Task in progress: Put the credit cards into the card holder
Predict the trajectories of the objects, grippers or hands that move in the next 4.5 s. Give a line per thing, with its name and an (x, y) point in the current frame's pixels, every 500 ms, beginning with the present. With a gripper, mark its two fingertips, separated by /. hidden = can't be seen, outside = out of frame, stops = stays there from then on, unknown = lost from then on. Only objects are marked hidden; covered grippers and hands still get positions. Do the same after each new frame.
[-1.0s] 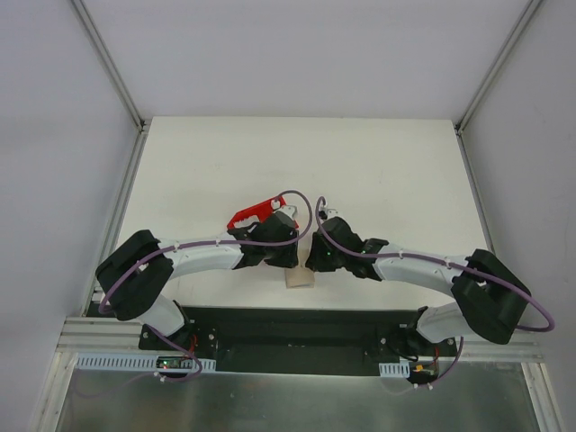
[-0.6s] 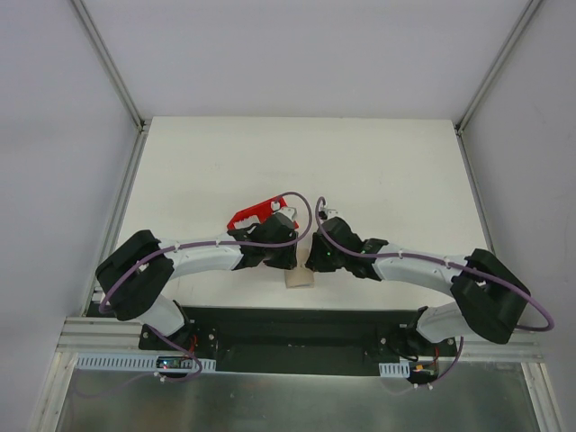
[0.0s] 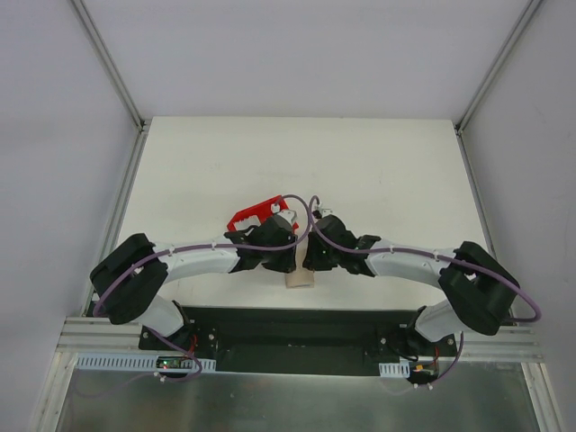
robot's left gripper: (286, 264)/(295, 266) (283, 268)/(292, 270) (284, 268)/(291, 270) (284, 268)/(292, 270) (284, 268)/(292, 270) (282, 268)/(292, 269) (278, 265)/(289, 266) (267, 250)/(290, 253) (237, 242)/(268, 245) (184, 234)/(214, 222)
robot's right gripper: (304, 264)/(306, 264) (301, 264)/(303, 264) (302, 264)/(303, 264) (302, 264)/(303, 264) (302, 264)/(303, 264) (301, 264)/(303, 264) (297, 265)/(302, 265) (293, 256)/(309, 253) (323, 248)/(347, 249) (366, 234)/(394, 242)

